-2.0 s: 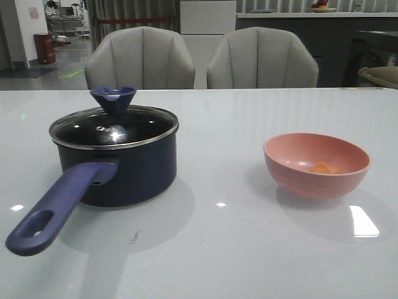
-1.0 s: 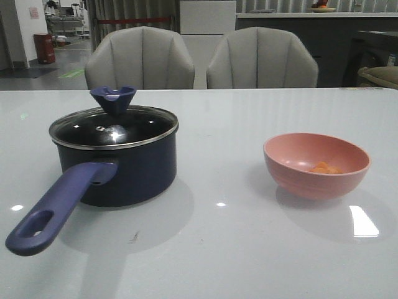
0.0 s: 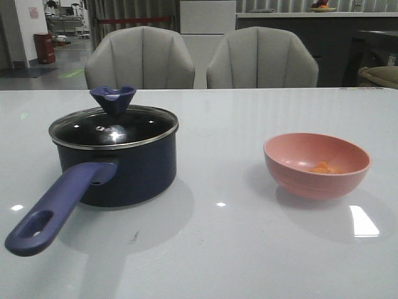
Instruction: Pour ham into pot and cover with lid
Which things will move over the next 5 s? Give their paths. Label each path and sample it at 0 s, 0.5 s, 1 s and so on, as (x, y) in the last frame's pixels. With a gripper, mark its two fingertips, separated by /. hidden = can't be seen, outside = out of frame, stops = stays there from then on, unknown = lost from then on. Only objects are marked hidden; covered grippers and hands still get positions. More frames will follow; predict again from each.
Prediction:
glass lid with blue knob: (114, 123) (114, 123) (114, 123) (114, 123) (114, 123) (114, 123) (114, 123) (114, 123) (114, 123) (115, 122) (110, 114)
left gripper: outside outside outside outside outside (44, 61)/(111, 58) (78, 76)/(146, 73) (80, 96)/(145, 98) (87, 108)/(141, 110) (88, 107)/(141, 109) (84, 98)/(139, 100)

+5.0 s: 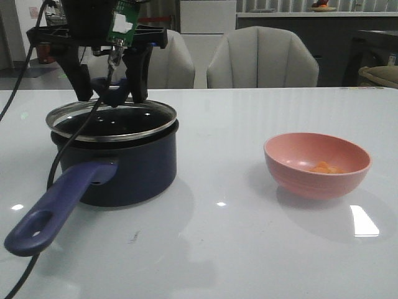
glass lid with blue knob: (111, 115) (95, 98) (34, 67) (11, 127) (7, 170) (7, 178) stops
left gripper: (85, 99)/(140, 101) (71, 79)/(125, 84) (3, 49)/(56, 51) outside outside outside outside outside outside outside outside

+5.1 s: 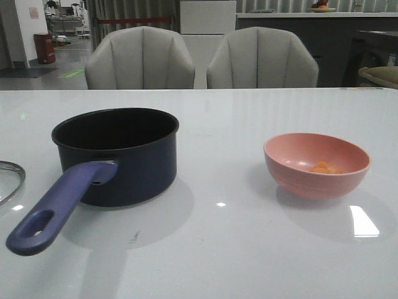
pink bowl: (317, 165) (317, 165) (317, 165) (317, 165) (317, 165) (317, 165) (279, 127) (242, 89) (186, 64) (142, 52) (127, 50)
orange ham slices: (325, 170) (325, 170) (325, 170) (325, 170) (325, 170) (325, 170) (286, 134) (248, 98) (191, 79) (143, 79) (128, 81)
right gripper: outside outside outside outside outside (337, 167)/(379, 168) (303, 127)/(336, 129) (270, 87)/(293, 90) (210, 55)/(231, 64) (151, 29)/(176, 48) (130, 42)/(150, 52)

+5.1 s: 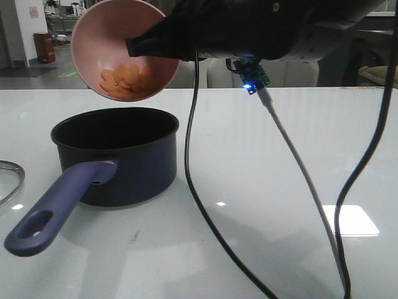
pink bowl: (125, 50) (107, 51) (106, 65) (98, 45) (115, 32) (253, 75) (324, 126) (305, 150) (309, 160) stops
orange ham slices: (127, 82) (113, 96) hidden hidden hidden hidden hidden hidden hidden hidden hidden
right gripper: (127, 47)/(147, 54) (112, 74)/(125, 79) (122, 103)/(132, 105) (96, 54)/(112, 59) (151, 22)/(171, 30) (277, 73)/(297, 78) (350, 119)/(370, 122) (331, 146)/(350, 151) (332, 144)/(362, 144) (347, 79)/(384, 79) (359, 12)/(397, 11)

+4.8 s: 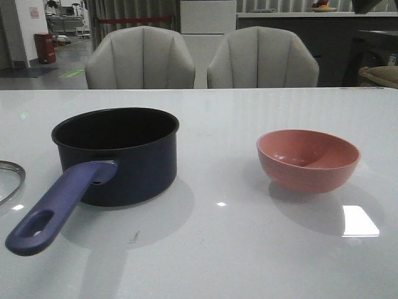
glass lid with blue knob: (7, 181) (7, 181) (7, 181) (7, 181) (7, 181) (7, 181) (7, 181) (7, 181) (7, 181) (7, 169) (6, 145)

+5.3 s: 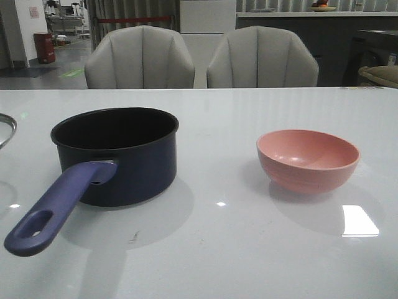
glass lid with blue knob: (5, 130) (50, 120) (95, 110) (108, 113) (111, 115) (112, 117) (114, 123) stops
left gripper: outside outside (79, 83)/(126, 95) (84, 89)/(131, 101) (87, 92)/(132, 105) (88, 95)/(133, 108) (90, 100)/(137, 113) (78, 71)/(128, 81) (27, 22)/(76, 30) outside outside

